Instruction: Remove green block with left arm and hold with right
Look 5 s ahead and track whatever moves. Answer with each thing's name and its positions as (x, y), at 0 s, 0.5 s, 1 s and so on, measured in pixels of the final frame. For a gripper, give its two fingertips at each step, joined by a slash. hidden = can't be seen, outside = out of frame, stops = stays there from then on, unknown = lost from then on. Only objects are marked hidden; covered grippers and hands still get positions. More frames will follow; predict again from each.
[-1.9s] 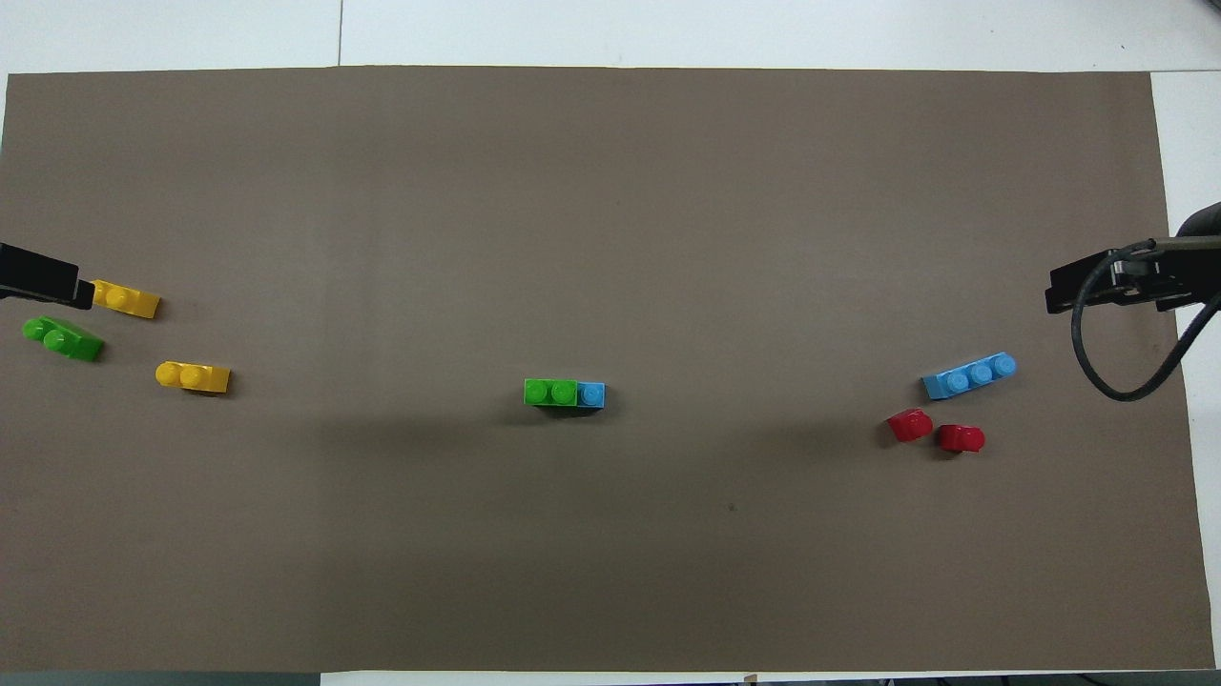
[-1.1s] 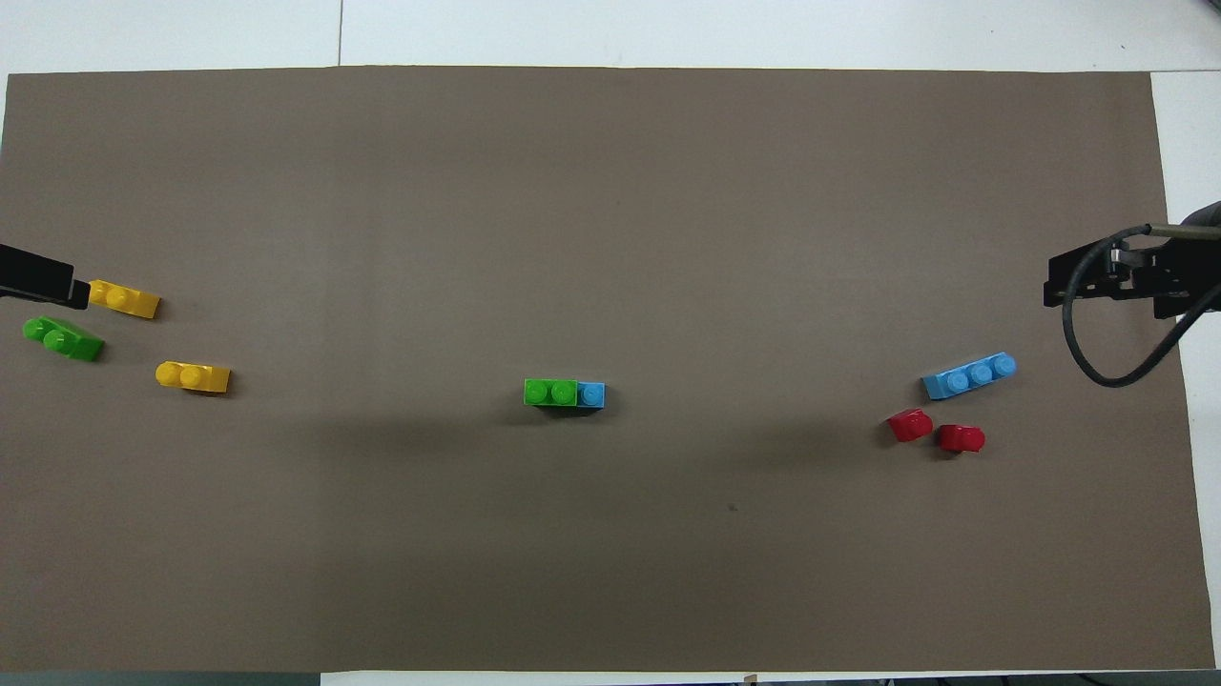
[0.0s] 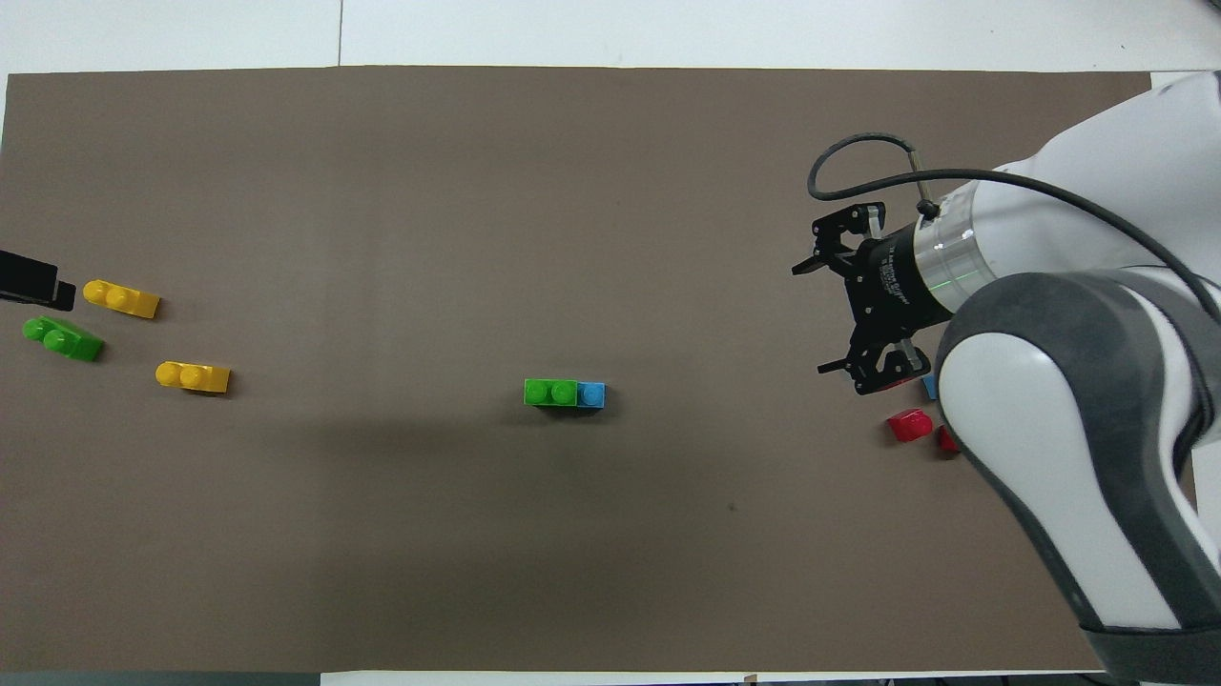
robot's left gripper: (59, 296)/outside (70, 301)/outside (142, 319)/(38, 343) (234, 323)/(142, 378) (310, 322)/(252, 402) (399, 326)/(375, 413) (495, 349)/(493, 428) (529, 362)/(538, 435) (524, 369)/(536, 440) (534, 373)/(546, 441) (538, 384)/(542, 409)
robot's right gripper: (823, 364)/(799, 274) (711, 386)/(701, 305) (649, 409)/(645, 334) (632, 423)/(626, 351) (611, 431)/(606, 362) (602, 433)/(597, 365) (596, 421)/(594, 374) (589, 412)/(587, 387) stops

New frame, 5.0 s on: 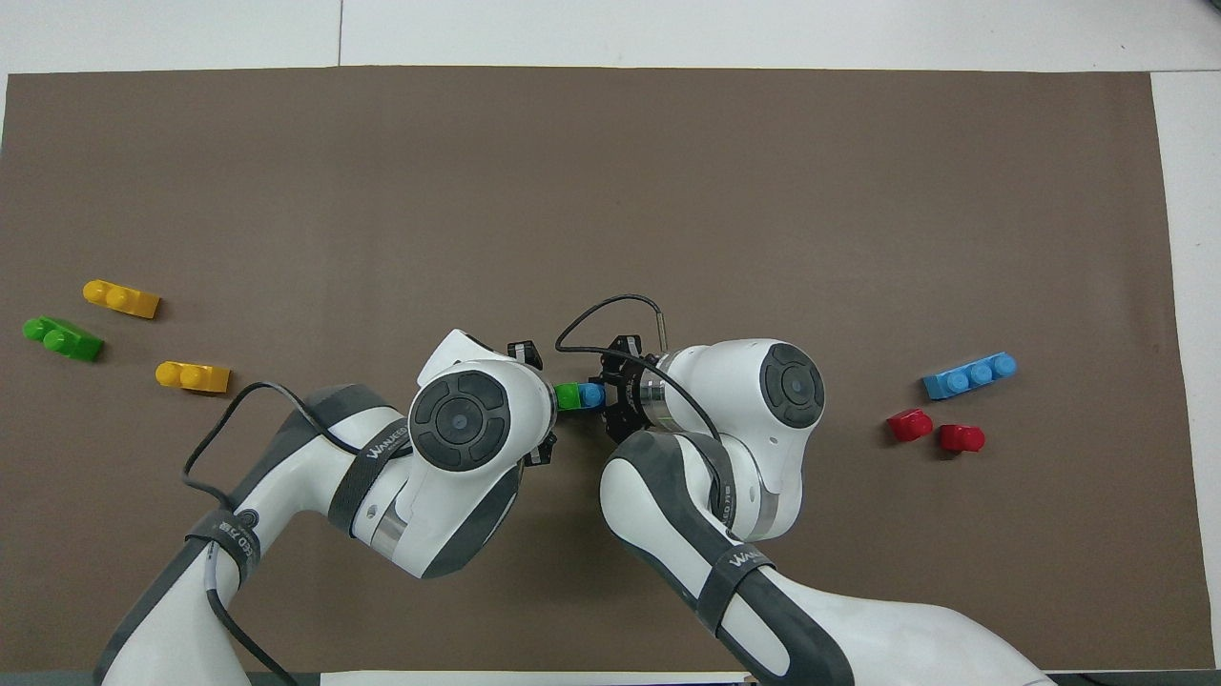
green block: (555, 396) (547, 382) (490, 355) (374, 319) (268, 308) (229, 302) stops
long blue block: (567, 396) (569, 392) (603, 361) (733, 294) (877, 288) (893, 296) (886, 305) stops
robot's left gripper: (538, 384)/(542, 409) (540, 375)/(544, 401) (481, 347)/(486, 374) (362, 302)/(361, 331) (255, 289)/(249, 317) (220, 281)/(212, 306) (216, 278)/(209, 302) (225, 274)/(216, 298) (222, 251)/(197, 312) (180, 224)/(143, 288) (161, 248)/(86, 294)
robot's right gripper: (597, 406)/(595, 382) (602, 401)/(601, 376) (608, 394)/(606, 369) (760, 305)/(755, 277) (919, 295)/(914, 269) (919, 307)/(913, 282) (911, 313)/(905, 290) (923, 329)/(906, 271) (1036, 334)/(1000, 255) (1132, 341)/(1050, 275) (1175, 303)/(1071, 286)

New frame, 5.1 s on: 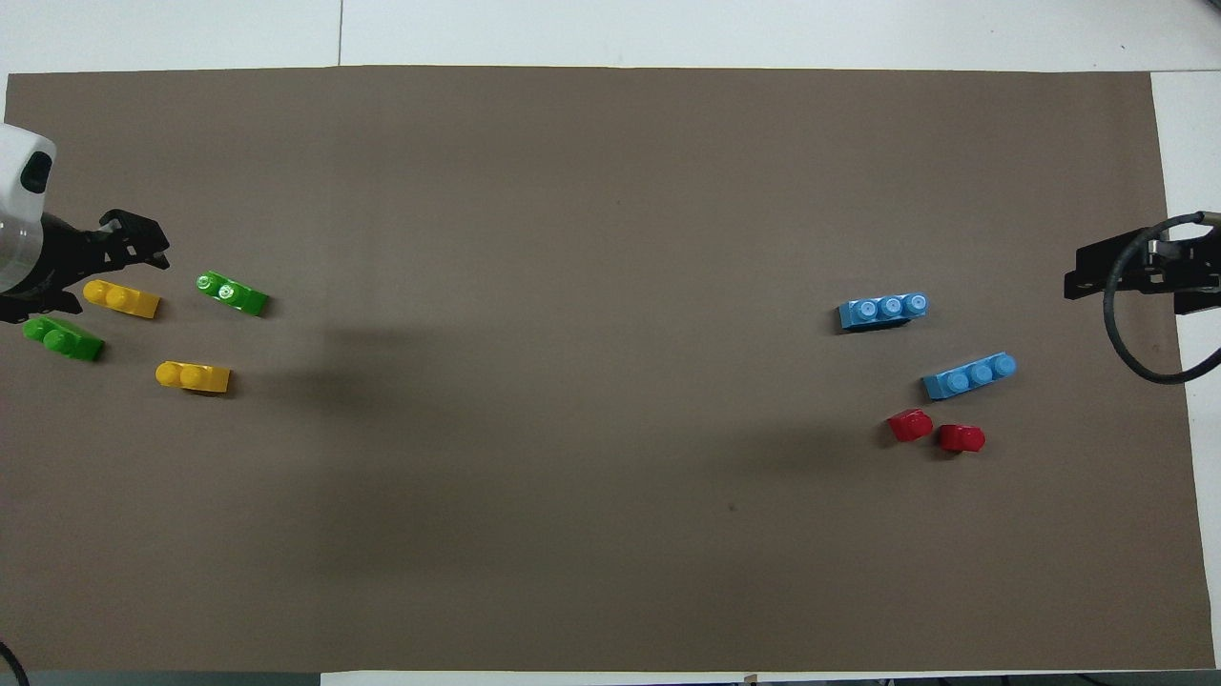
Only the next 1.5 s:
robot's left gripper: (153, 260)/(70, 300) (104, 338)/outside (85, 337)/outside (85, 346)/outside

